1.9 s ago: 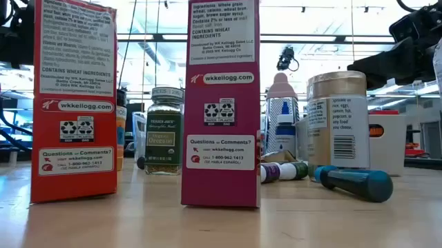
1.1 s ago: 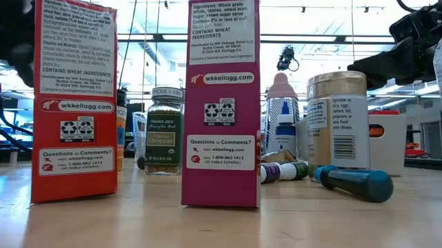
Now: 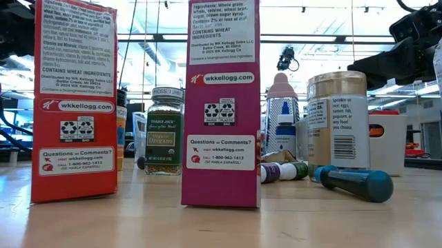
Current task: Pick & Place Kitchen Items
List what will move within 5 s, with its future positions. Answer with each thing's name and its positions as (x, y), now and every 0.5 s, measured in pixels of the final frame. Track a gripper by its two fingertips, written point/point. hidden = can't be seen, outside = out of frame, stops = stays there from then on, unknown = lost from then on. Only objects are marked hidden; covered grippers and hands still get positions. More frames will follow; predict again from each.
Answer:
robot's left gripper: (77, 22)/(75, 23) (77, 22)/(75, 23) (77, 22)/(75, 23) (77, 22)/(76, 23) (91, 24)/(90, 24) outside outside outside outside outside outside
robot's right gripper: (353, 66)/(347, 69) (353, 66)/(347, 69) (353, 66)/(347, 69) (353, 66)/(347, 69) (353, 51)/(347, 56) (345, 27)/(344, 31) (347, 30)/(348, 33) (348, 16)/(346, 23) outside/(336, 15) (300, 8)/(296, 23) (298, 3)/(295, 18)

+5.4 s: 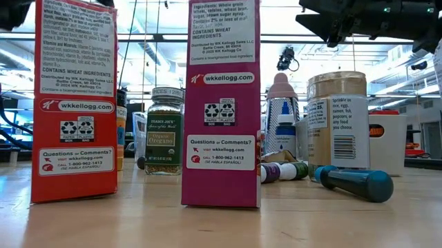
oregano jar with green label: (165, 132) (165, 132) (165, 132) (165, 132) (165, 132) (171, 132) (182, 84) (175, 95) (165, 122) (159, 134) (161, 137)
robot's left gripper: outside outside (184, 30)/(178, 18) (189, 87)/(176, 77) (186, 104)/(174, 99) (187, 108)/(179, 104) (196, 64)/(190, 61) (186, 69)/(188, 70) (169, 105)/(174, 106) (159, 115)/(168, 114) (159, 121)/(169, 120)

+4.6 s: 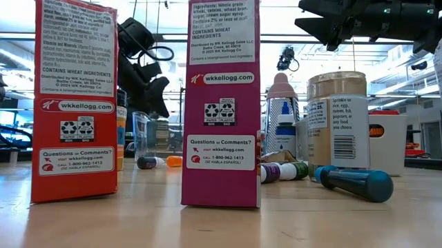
tan seasoning jar with white label: (338, 127) (338, 127) (338, 127) (338, 127) (338, 127) (338, 127) (338, 127) (337, 127) (315, 104) (248, 59) hidden
dark teal handled tool: (355, 183) (355, 183) (355, 183) (355, 183) (355, 183) (355, 183) (355, 183) (355, 183) (345, 184) (315, 185) (307, 185)
robot's left gripper: (158, 116)/(167, 115) (162, 124)/(171, 124) (163, 122)/(173, 124) (176, 90)/(184, 91) (176, 48)/(183, 44) (175, 54)/(181, 51) stops
robot's right gripper: (298, 5)/(294, 22) (298, 5)/(294, 22) (298, 5)/(294, 22) (298, 5)/(294, 22) (285, 0)/(275, 22) (299, 7)/(269, 41) (319, 62)/(281, 90) (339, 91)/(299, 112) (312, 49)/(281, 76) (224, 11)/(229, 24) (211, 77)/(223, 81)

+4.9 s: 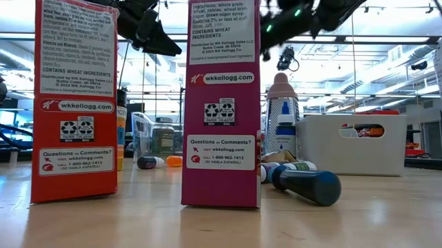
oregano jar with green label: (163, 138) (163, 138) (163, 138) (163, 138) (163, 138) (163, 138) (163, 138) (164, 138) (170, 138) (176, 138) (177, 138)
clear plastic bin: (184, 138) (184, 138) (184, 138) (184, 138) (184, 138) (184, 138) (184, 138) (184, 138) (189, 138) (194, 138) (197, 138)
robot's right gripper: (213, 58)/(225, 63) (214, 111)/(227, 113) (215, 116)/(228, 119) (215, 118)/(228, 120) (208, 103)/(222, 106) (195, 71)/(202, 83) (213, 105)/(223, 108) (215, 118)/(222, 117) (214, 115)/(218, 116) (201, 98)/(205, 100) (206, 71)/(213, 74)

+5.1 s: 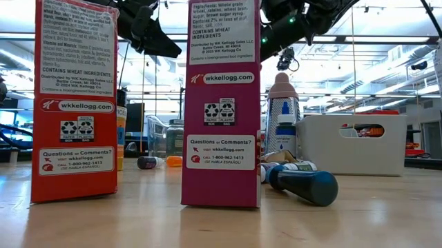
orange spice jar with black lid: (110, 130) (110, 130) (110, 130) (110, 130) (110, 130) (110, 130) (110, 130) (111, 130) (140, 98) (173, 84) (174, 116)
robot's left gripper: (177, 55)/(180, 52) (177, 55)/(180, 52) (177, 56)/(180, 52) (177, 56)/(180, 53) (172, 50)/(160, 36) (154, 49)/(133, 36) (135, 103)/(114, 97) (128, 111)/(109, 110) (149, 84)/(135, 79) (181, 68)/(175, 67) (181, 94)/(180, 92)
robot's right gripper: (210, 75)/(218, 76) (236, 109)/(244, 108) (232, 119)/(241, 119) (227, 122)/(237, 122) (218, 98)/(227, 100) (215, 94)/(223, 97) (211, 90)/(220, 93) (211, 89)/(219, 92) stops

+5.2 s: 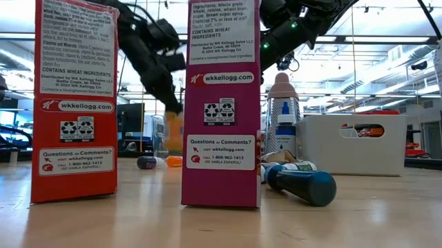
orange spice jar with black lid: (175, 129) (170, 136) stops
robot's left gripper: (180, 114)/(179, 113) (173, 119)/(174, 123) (172, 77)/(173, 76) (166, 53)/(164, 45) (137, 29)/outside (75, 35)/outside outside outside outside (0, 81)/outside (26, 79)/outside
robot's right gripper: (209, 87)/(218, 91) (209, 87)/(218, 91) (209, 87)/(218, 91) (210, 87)/(218, 91) (209, 87)/(218, 91) (209, 87)/(219, 92) (210, 87)/(219, 92) (209, 87)/(218, 91) (205, 79)/(214, 84) stops

